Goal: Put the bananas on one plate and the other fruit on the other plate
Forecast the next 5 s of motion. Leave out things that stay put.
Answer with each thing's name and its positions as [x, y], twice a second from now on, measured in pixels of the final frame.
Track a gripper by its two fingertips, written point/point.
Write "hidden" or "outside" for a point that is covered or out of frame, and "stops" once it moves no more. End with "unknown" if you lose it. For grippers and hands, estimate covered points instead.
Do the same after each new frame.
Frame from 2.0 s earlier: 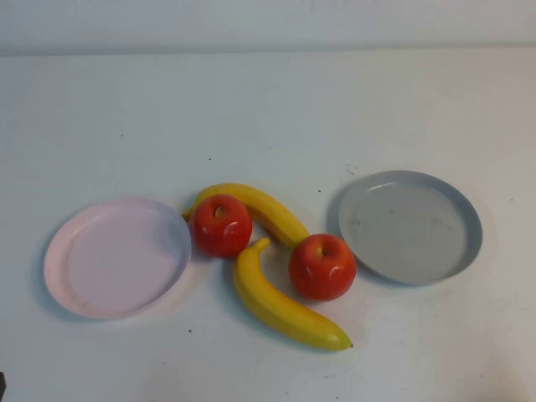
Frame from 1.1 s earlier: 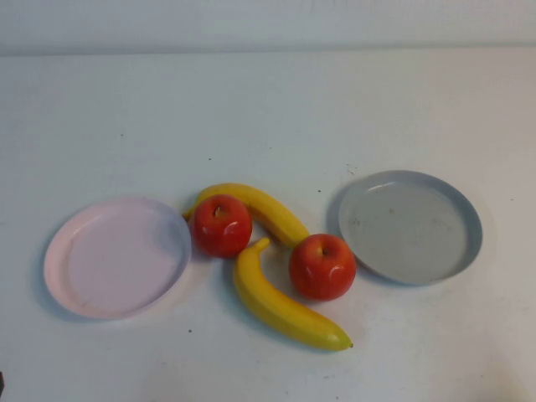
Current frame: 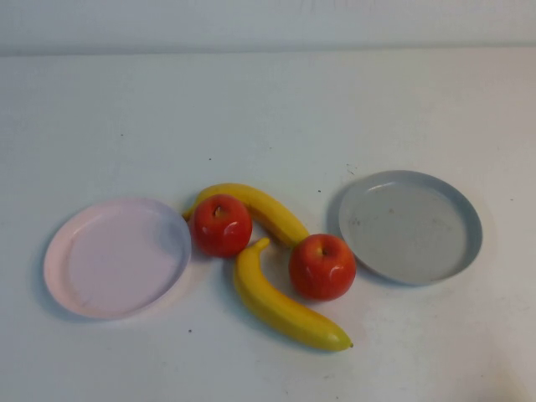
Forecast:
red apple: [221, 225] [221, 225] [221, 225] [220, 225] [218, 224] [216, 214] [196, 208] [91, 260] [81, 277] stops
robot's left gripper: outside [51, 242]/[51, 242] [197, 241]/[197, 241] [201, 193]/[244, 220] [199, 192]/[242, 220] [196, 193]/[239, 217] [187, 194]/[226, 215] [70, 238]/[118, 254] [48, 238]/[104, 256] [167, 209]/[220, 234] [307, 223]/[342, 271]

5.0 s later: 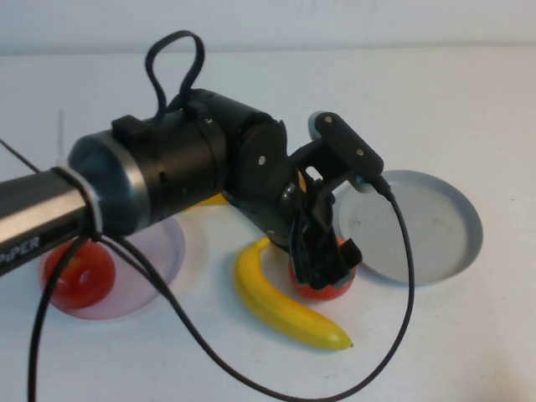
red apple: [322, 267] [322, 267] [321, 265] [279, 236] [238, 207] [201, 211] [165, 224] [142, 232] [139, 232] stops
robot's left gripper: [307, 223]/[342, 271] [309, 230]/[339, 278] [310, 236]/[339, 283] [311, 241]/[337, 280] [265, 178]/[299, 214] [126, 188]/[167, 209] [104, 192]/[155, 216] [62, 158]/[71, 161] outside outside outside

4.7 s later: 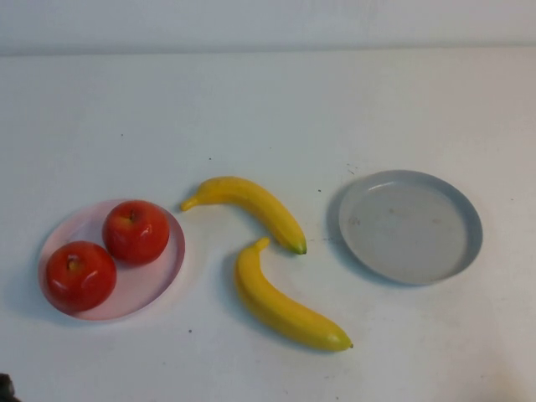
yellow banana: [281, 307] [281, 307] [281, 307] [281, 307] [281, 307] [281, 307] [281, 307] [281, 307] [281, 305] [291, 284] [338, 222]
robot's right gripper: outside outside outside outside outside outside outside [388, 319]/[391, 315] [259, 304]/[284, 274] [270, 316]/[285, 296] [336, 213]/[360, 200]

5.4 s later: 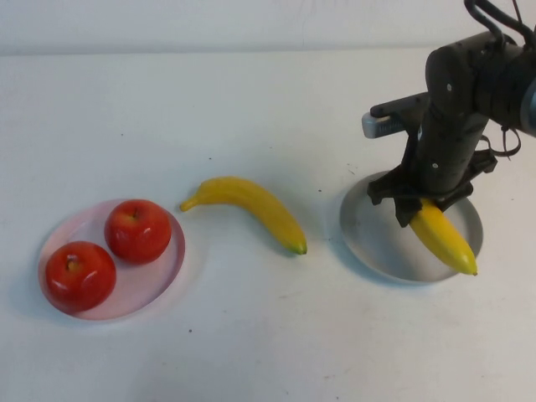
yellow banana: [425, 218] [423, 229] [423, 229] [423, 229] [423, 229] [423, 229] [423, 229] [424, 229] [426, 229] [428, 228] [430, 227]
yellow banana with green tip: [253, 203] [253, 203] [253, 203] [254, 202] [257, 197] [294, 188] [360, 191] [388, 212] [388, 224] stops
robot's right gripper: [405, 220]/[430, 213] [399, 226]/[435, 217] [262, 175]/[284, 152] [242, 205]/[258, 181] [250, 214]/[264, 191] [275, 173]/[293, 159] [359, 210]/[384, 205] [383, 214]/[410, 210] [386, 220]/[417, 215] [375, 213]/[405, 208] [373, 199]/[377, 197]

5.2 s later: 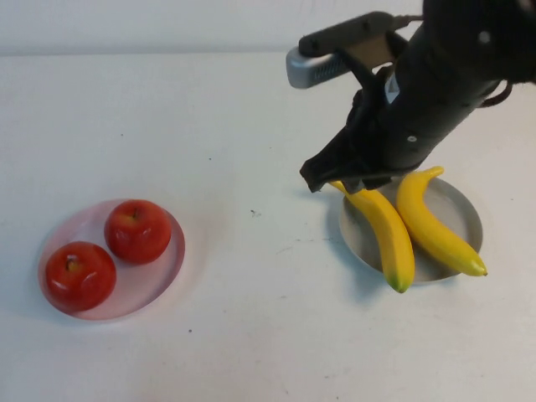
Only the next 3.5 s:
robot's right gripper: [353, 180]/[354, 179] [373, 144]/[373, 144] [419, 161]/[419, 160] outside outside outside stops

